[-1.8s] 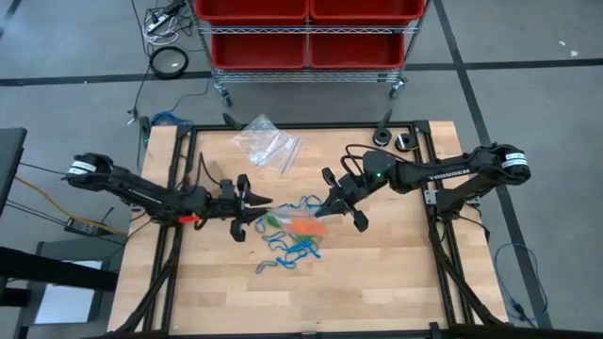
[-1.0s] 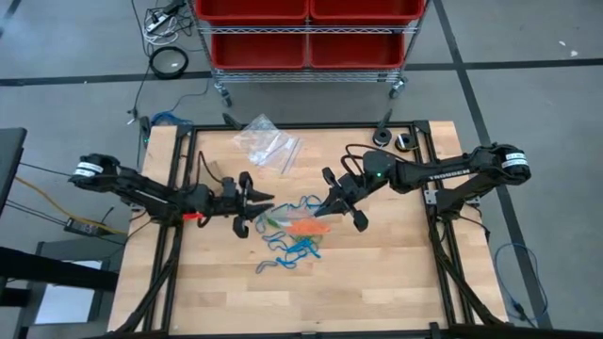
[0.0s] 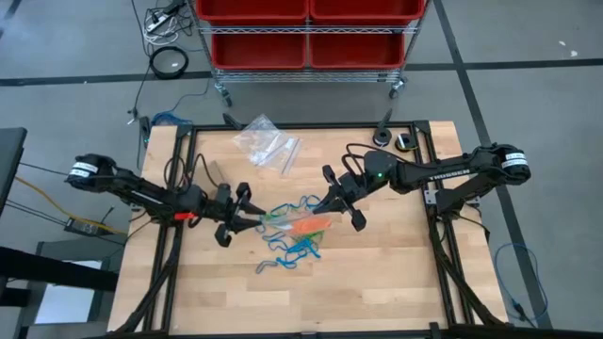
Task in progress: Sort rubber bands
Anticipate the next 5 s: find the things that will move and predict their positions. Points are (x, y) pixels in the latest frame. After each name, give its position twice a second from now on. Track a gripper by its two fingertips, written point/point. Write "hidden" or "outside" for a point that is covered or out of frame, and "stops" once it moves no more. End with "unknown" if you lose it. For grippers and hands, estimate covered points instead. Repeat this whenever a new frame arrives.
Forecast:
clear zip bag with orange rubber bands: (296, 223) (299, 222) (298, 222) (298, 221) (301, 219) (303, 219) (305, 219) (296, 222) (283, 224) (275, 224) (275, 226)
robot's left gripper: (266, 214)/(261, 224) (273, 216)/(270, 228) (280, 219)/(277, 231) (278, 220)/(276, 232) (278, 216)/(277, 224) (283, 220)/(283, 224) (283, 222)/(283, 223) (281, 231)/(281, 232) (267, 228)/(267, 228) (264, 226)/(264, 226) (267, 222)/(267, 222)
robot's right gripper: (313, 212)/(313, 212) (312, 210)/(312, 210) (312, 209)/(312, 209) (311, 208)/(311, 208) (311, 207)/(311, 207) (310, 207)/(310, 207) (311, 209)/(311, 209) (312, 213)/(311, 209) (304, 215)/(300, 205) (278, 228)/(273, 218) (273, 231)/(268, 221)

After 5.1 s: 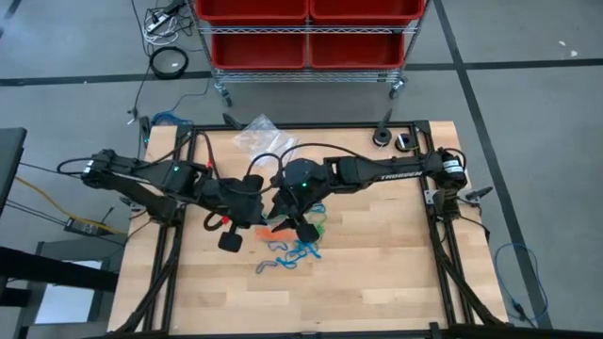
clear zip bag with orange rubber bands: (275, 227) (273, 231) (276, 233) (276, 237) (274, 239) (272, 241) (272, 242) (273, 241) (272, 241) (269, 240) (266, 240)
robot's left gripper: (267, 222)/(267, 222) (271, 223)/(271, 223) (269, 223)/(269, 223) (267, 229)/(267, 229) (264, 235)/(264, 235) (267, 236)/(267, 236) (267, 236)/(267, 236) (264, 236)/(264, 236) (263, 236)/(263, 236) (259, 235)/(259, 235) (256, 235)/(256, 235)
robot's right gripper: (272, 232)/(268, 223) (274, 231)/(272, 228) (281, 235)/(281, 235) (280, 239)/(278, 236) (285, 239)/(282, 234) (276, 239)/(273, 234) (278, 238)/(278, 238) (284, 241)/(282, 238) (292, 241)/(291, 240) (301, 238)/(301, 238) (309, 240)/(308, 240)

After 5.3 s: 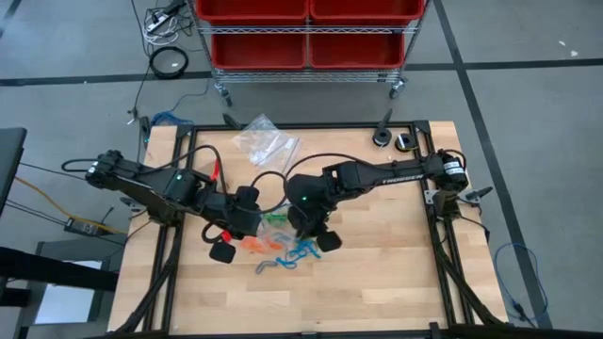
robot's left gripper: (256, 235)/(256, 235) (253, 234)/(253, 234) (253, 237)/(253, 237) (261, 233)/(261, 234) (265, 231)/(265, 231) (264, 225)/(264, 225) (266, 227)/(266, 227) (267, 226)/(267, 226) (262, 227)/(262, 227) (266, 227)/(266, 228) (268, 230)/(268, 230)
robot's right gripper: (300, 243)/(297, 239) (304, 241)/(300, 233) (286, 235)/(282, 227) (268, 232)/(265, 223) (268, 233)/(265, 224) (265, 232)/(263, 223) (266, 227)/(265, 217) (271, 227)/(269, 218) (272, 231)/(270, 222) stops

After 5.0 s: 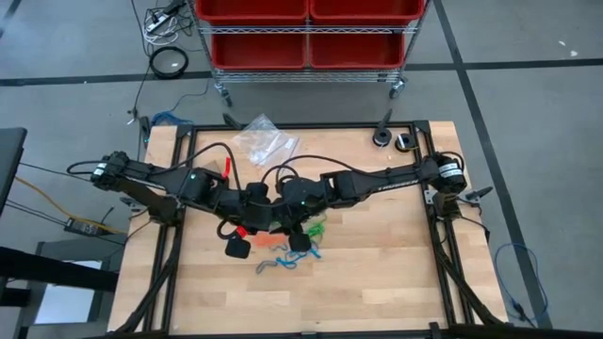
robot's left gripper: (268, 230)/(268, 230) (267, 230)/(267, 230) (266, 230)/(266, 230) (263, 229)/(263, 229) (258, 230)/(258, 230) (251, 231)/(251, 232) (249, 232)/(249, 232) (250, 232)/(250, 232) (257, 233)/(257, 233) (255, 229)/(255, 229) (254, 225)/(254, 225)
robot's right gripper: (270, 233)/(268, 224) (270, 232)/(269, 231) (271, 231)/(270, 231) (274, 228)/(274, 228) (286, 229)/(286, 229) (297, 230)/(297, 230) (303, 230)/(303, 230) (296, 238)/(293, 230) (275, 242)/(271, 230) (292, 235)/(289, 225) (294, 231)/(293, 223)

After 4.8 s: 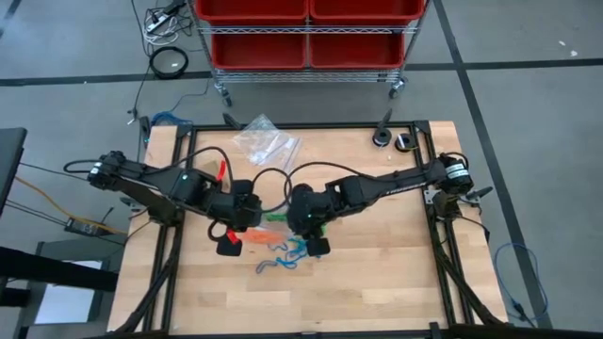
clear zip bag with orange rubber bands: (265, 233) (264, 231) (263, 230) (280, 235) (291, 241) (298, 257) (301, 266) stops
robot's left gripper: (255, 225)/(255, 225) (252, 225)/(252, 225) (252, 225)/(252, 225) (249, 225)/(248, 228) (253, 226)/(253, 228) (255, 241)/(252, 250) (261, 253)/(258, 263) (268, 265)/(266, 276) (279, 277)/(279, 285) (285, 276)/(285, 282) (278, 291)/(278, 292)
robot's right gripper: (296, 233)/(294, 224) (293, 232)/(292, 227) (294, 229)/(294, 229) (294, 231)/(294, 231) (294, 232)/(294, 232) (310, 234)/(309, 234) (333, 254)/(332, 254) (340, 280)/(339, 276) (321, 277)/(322, 271) (311, 281)/(311, 277) (329, 295)/(328, 294)

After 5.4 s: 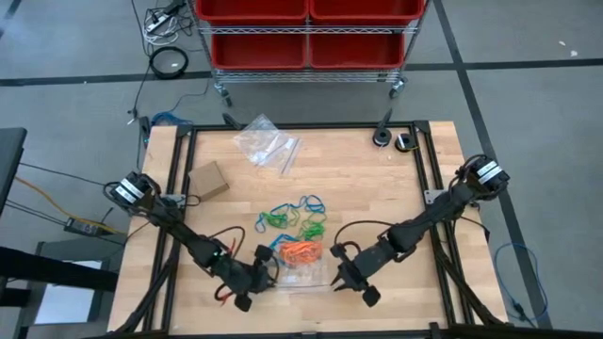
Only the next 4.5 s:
clear zip bag with orange rubber bands: (302, 266) (302, 266) (302, 266) (302, 262) (300, 259) (294, 253) (292, 251) (288, 249) stops
robot's left gripper: (276, 283)/(275, 287) (278, 260)/(273, 269) (285, 262)/(281, 268) (289, 261)/(286, 267) (289, 257)/(289, 258) (285, 241)/(285, 241) (284, 236)/(284, 237) stops
robot's right gripper: (335, 291)/(332, 286) (342, 268)/(336, 259) (331, 266)/(326, 258) (315, 263)/(311, 255) (311, 266)/(308, 258) (311, 260)/(311, 251) (309, 266)/(308, 255) (313, 264)/(312, 254) (311, 261)/(311, 252) (308, 260)/(308, 260)

